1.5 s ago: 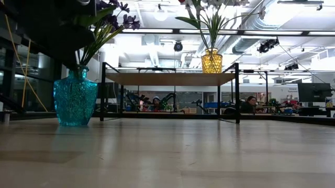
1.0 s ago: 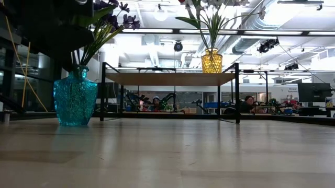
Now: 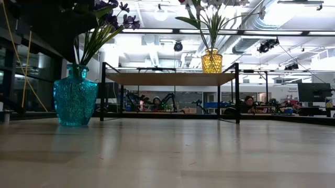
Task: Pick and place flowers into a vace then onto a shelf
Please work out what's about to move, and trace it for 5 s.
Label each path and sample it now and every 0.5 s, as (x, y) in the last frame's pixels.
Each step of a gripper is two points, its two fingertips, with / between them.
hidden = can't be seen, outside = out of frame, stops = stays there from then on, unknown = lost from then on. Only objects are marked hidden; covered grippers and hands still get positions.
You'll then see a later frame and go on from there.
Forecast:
robot's left gripper: (78, 61)/(78, 61) (76, 56)/(82, 58) (77, 54)/(84, 56) (65, 51)/(77, 55) (64, 49)/(81, 56) (78, 43)/(92, 51) (78, 43)/(91, 52) (78, 43)/(91, 52) (78, 50)/(92, 60) (80, 55)/(94, 66) (77, 67)/(89, 78)

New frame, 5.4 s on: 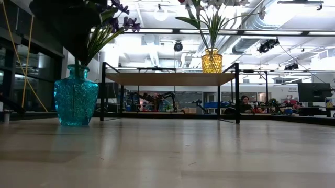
blue glass vase with flowers: (76, 97) (76, 97) (77, 97) (77, 97) (78, 97) (84, 97) stops
robot's left gripper: (82, 58)/(91, 65) (82, 55)/(93, 63) (80, 61)/(91, 68) (82, 64)/(91, 71) (83, 65)/(90, 70) (91, 69)/(93, 71) (89, 82)/(90, 83) (80, 37)/(82, 37) (42, 21)/(45, 20) (49, 25)/(53, 23) (44, 28)/(66, 18)

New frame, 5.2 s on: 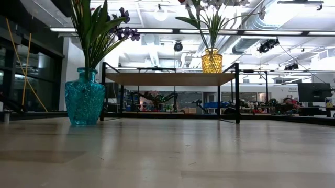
blue glass vase with flowers: (85, 98) (85, 98) (85, 98) (85, 98) (86, 98) (87, 98) (88, 98) (90, 98) (91, 98) stops
robot's left gripper: (44, 32)/(79, 16) (70, 41)/(98, 34) (85, 59)/(111, 52) (81, 60)/(105, 57) (74, 66)/(97, 66) (82, 69)/(106, 69) (88, 79)/(111, 77) (94, 79)/(117, 79) (95, 78)/(118, 78) (96, 82)/(119, 82) (95, 84)/(118, 84)

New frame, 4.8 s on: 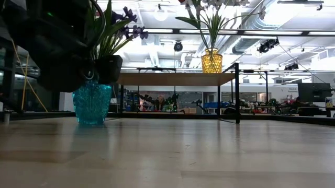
blue glass vase with flowers: (92, 98) (94, 98) (97, 98) (97, 88) (104, 60) (119, 28) (126, 25) (132, 41) (138, 52) (140, 56) (141, 56)
robot's left gripper: (95, 83)/(118, 84) (99, 84)/(116, 84) (100, 84)/(115, 83) (100, 75)/(116, 75) (109, 49)/(125, 46) (120, 18)/(135, 12) (124, 18)/(137, 16) (127, 32)/(139, 31) (134, 47)/(146, 46) (137, 49)/(149, 48) (138, 49)/(151, 49)

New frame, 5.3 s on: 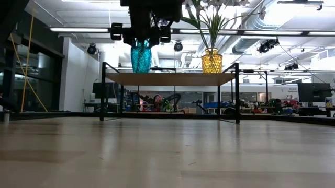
robot's left gripper: (138, 49)/(151, 49) (137, 49)/(152, 49) (134, 48)/(155, 48) (137, 42)/(159, 43) (139, 37)/(161, 38) (141, 25)/(165, 27) outside outside (90, 5)/outside (77, 40)/(95, 25) (74, 40)/(88, 24)

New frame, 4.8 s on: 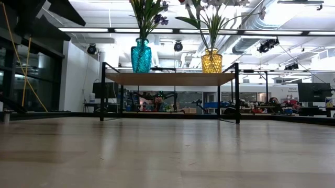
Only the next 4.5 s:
robot's left gripper: (75, 41)/(91, 26) (71, 50)/(85, 35) (74, 55)/(88, 38) (77, 54)/(92, 39) (75, 58)/(92, 45) (82, 51)/(98, 38) (84, 50)/(99, 36) (87, 43)/(102, 29) (89, 43)/(104, 29) (77, 45)/(93, 32)
robot's right gripper: outside outside outside/(263, 1) outside outside outside (279, 1)/(277, 6) (274, 9)/(270, 16) (266, 27)/(262, 33) (267, 22)/(262, 28)

